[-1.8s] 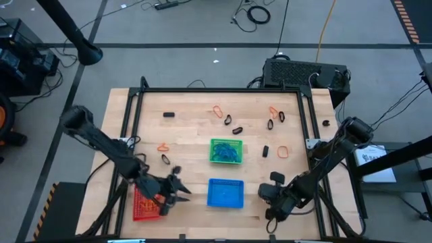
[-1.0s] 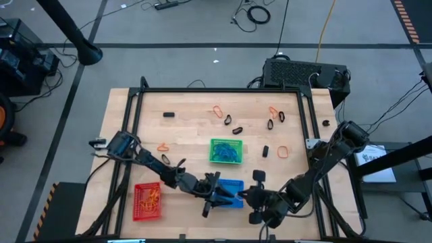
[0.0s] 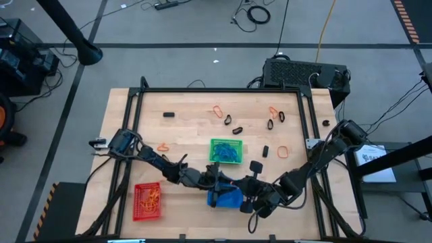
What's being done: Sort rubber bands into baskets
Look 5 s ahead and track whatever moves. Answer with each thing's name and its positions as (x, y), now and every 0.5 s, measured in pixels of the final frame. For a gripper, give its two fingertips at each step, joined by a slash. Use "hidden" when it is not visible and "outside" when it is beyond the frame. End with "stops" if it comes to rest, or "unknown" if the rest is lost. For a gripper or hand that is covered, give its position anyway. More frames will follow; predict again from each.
orange rubber band: (234, 186) (234, 187) (235, 188) hidden hidden hidden hidden hidden (152, 196) stops
robot's left gripper: (237, 183)/(237, 189) (237, 185)/(237, 185) (235, 189)/(235, 190) (198, 191)/(198, 191) (150, 198)/(150, 198) (148, 197)/(148, 199) (150, 194)/(151, 199) (162, 169)/(161, 175) (176, 146)/(176, 152) (175, 146)/(175, 152) (196, 159)/(195, 166)
robot's right gripper: (233, 182)/(233, 182) (234, 184)/(234, 184) (236, 188)/(236, 184) (243, 200)/(244, 194) (253, 196)/(253, 190) (256, 193)/(257, 187) (262, 180)/(263, 175) (276, 161)/(279, 155) (276, 153)/(281, 148) (278, 159)/(281, 156) (273, 158)/(273, 158)

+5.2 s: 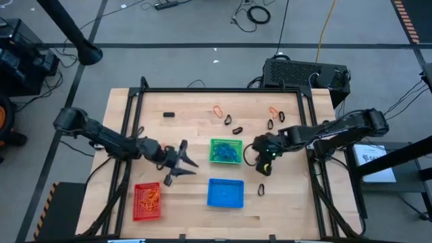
orange rubber band: hidden (238, 190) (236, 193) (233, 194) (233, 194) hidden hidden hidden hidden hidden (151, 197)
robot's left gripper: (199, 168)/(196, 175) (221, 186)/(218, 193) (233, 192)/(230, 198) (234, 187)/(232, 193) (234, 188)/(233, 189) (222, 191)/(222, 192) (159, 191)/(159, 191) (153, 197)/(153, 197) (149, 191)/(149, 193) (145, 192)/(146, 199) (161, 162)/(162, 169)
robot's right gripper: (257, 160)/(257, 160) (243, 187)/(243, 187) (238, 198)/(238, 198) (235, 199)/(235, 199) (235, 198)/(235, 198) (236, 194)/(235, 187) (237, 196)/(236, 188) (238, 195)/(237, 187) (238, 195)/(237, 187) (237, 192)/(236, 184) (244, 182)/(243, 174)

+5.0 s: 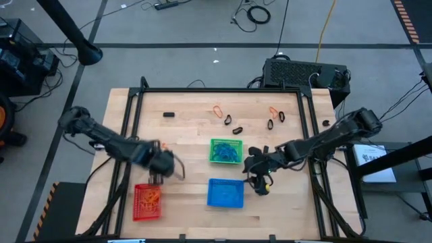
orange rubber band: (163, 147) hidden hidden hidden hidden hidden hidden hidden hidden hidden (148, 200)
robot's left gripper: (161, 162)/(162, 169) (163, 144)/(164, 149) (163, 142)/(165, 147) (163, 145)/(164, 150) (170, 147)/(170, 147) (155, 176)/(155, 176) (143, 190)/(144, 190) (147, 203)/(147, 203) (144, 198)/(145, 202) (163, 186)/(164, 191) (195, 130)/(196, 135)
robot's right gripper: (244, 182)/(243, 174) (248, 171)/(248, 162) (248, 171)/(247, 162) (248, 171)/(247, 163) (243, 168)/(243, 160) (243, 163)/(244, 155) (238, 162)/(238, 154) (234, 158)/(235, 149) (234, 157)/(235, 149) (234, 154)/(235, 146) (238, 129)/(242, 122)

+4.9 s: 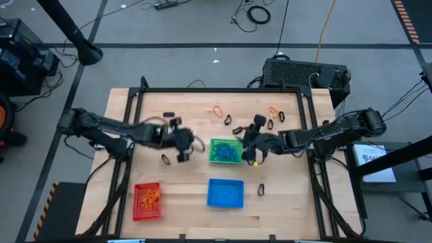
orange rubber band: (273, 112) hidden (273, 112) (273, 112) hidden hidden (197, 163) (168, 186) (153, 194) stops
robot's left gripper: (192, 136)/(193, 142) (208, 114)/(209, 119) (200, 116)/(201, 121) (201, 117)/(202, 123) (201, 118)/(202, 124) (202, 124)/(202, 130) (192, 147)/(192, 151) (177, 142)/(179, 146) (175, 136)/(177, 140) stops
robot's right gripper: (236, 137)/(238, 129) (255, 111)/(260, 106) (268, 107)/(275, 105) (267, 111)/(273, 109) (267, 107)/(267, 107) (232, 127)/(232, 127) (206, 158)/(206, 158) (169, 188)/(169, 188) (151, 193)/(151, 193) (152, 190)/(152, 190) (154, 190)/(153, 186)

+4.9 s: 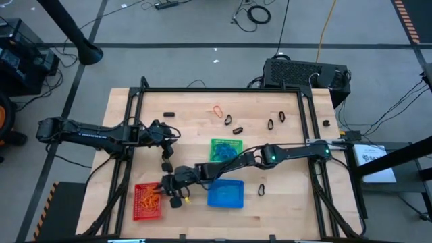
orange rubber band: (217, 111) (217, 111) hidden hidden hidden hidden (217, 111) (217, 111) (217, 110) (216, 108) (201, 126)
robot's left gripper: (175, 136)/(177, 140) (177, 129)/(180, 133) (180, 133)/(182, 137) (181, 137)/(183, 141) (187, 139)/(189, 143) (196, 133)/(197, 138) (212, 118)/(213, 123) (215, 109)/(214, 113) (214, 112)/(213, 116) (210, 113)/(210, 113) (207, 129)/(207, 129)
robot's right gripper: (154, 192)/(153, 188) (179, 184)/(177, 179) (209, 142)/(208, 137) (218, 113)/(220, 110) (219, 114)/(222, 111) (218, 108)/(220, 104) (238, 110)/(240, 106) (242, 124)/(244, 119) (242, 126)/(243, 121) (241, 125)/(243, 120) (242, 129)/(243, 124)

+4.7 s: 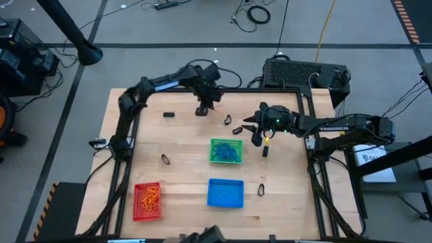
orange rubber band: (215, 107) (191, 139) (166, 171) hidden hidden hidden (145, 211) stops
robot's left gripper: (212, 110)/(212, 110) (201, 157)/(201, 157) (187, 193)/(187, 193) (161, 200)/(161, 200) (142, 202)/(142, 202) (140, 203)/(140, 204) (144, 196)/(146, 201) (162, 181)/(162, 186) (168, 158)/(167, 164) (167, 155)/(167, 161) (169, 157)/(169, 158)
robot's right gripper: (241, 126)/(243, 121) (242, 132)/(243, 127) (240, 141)/(239, 136) (237, 146)/(237, 141) (238, 152)/(237, 147) (239, 161)/(238, 155) (239, 157)/(239, 152) (242, 159)/(242, 154) (241, 162)/(242, 156) stops

